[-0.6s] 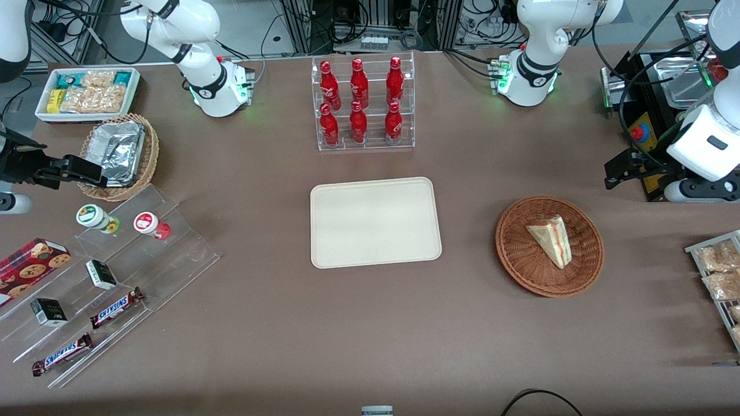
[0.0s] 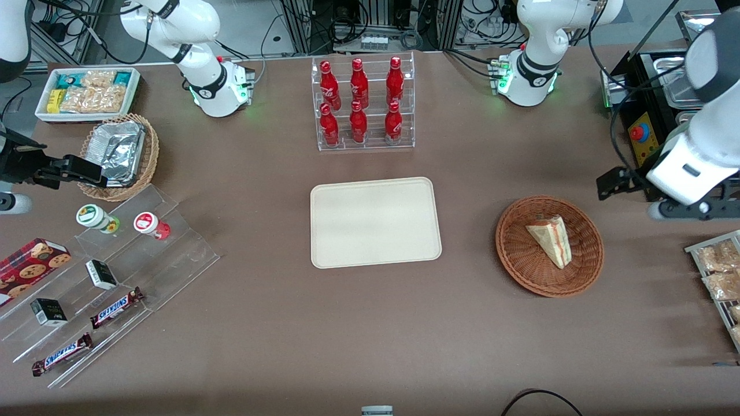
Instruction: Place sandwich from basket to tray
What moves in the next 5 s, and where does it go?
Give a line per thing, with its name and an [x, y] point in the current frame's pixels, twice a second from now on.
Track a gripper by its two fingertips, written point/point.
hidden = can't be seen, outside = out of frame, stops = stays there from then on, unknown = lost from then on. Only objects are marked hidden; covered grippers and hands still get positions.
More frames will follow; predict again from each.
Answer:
triangular sandwich: [552, 240] [552, 240] [552, 240] [552, 240] [552, 240] [563, 239] [526, 234] [453, 231] [395, 223] [371, 217] [370, 215]
gripper: [602, 196]/[648, 195] [575, 225]/[614, 220] [552, 236]/[581, 224] [542, 238]/[569, 226] [542, 237]/[559, 230] [557, 231]/[566, 227] [525, 220]/[532, 219] [443, 213]/[449, 212] [386, 210]/[391, 210] [369, 208]/[374, 208] [363, 206]/[379, 207]

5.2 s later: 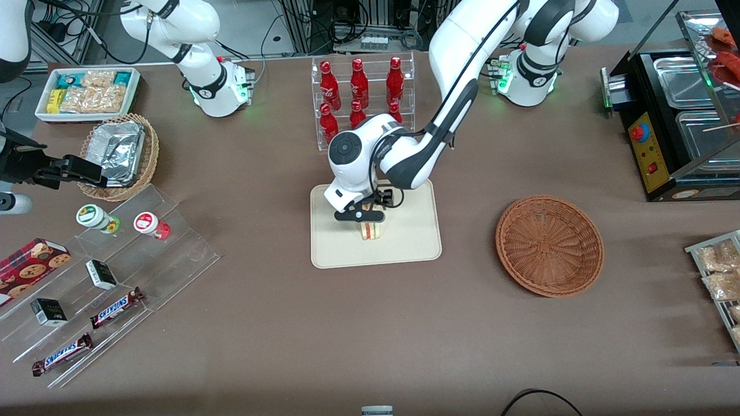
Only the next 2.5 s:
gripper: [359, 207]/[383, 207] [382, 210]/[418, 203] [461, 197]/[502, 185] [529, 191]/[574, 184] [595, 170]/[643, 169] [612, 164]/[659, 163]

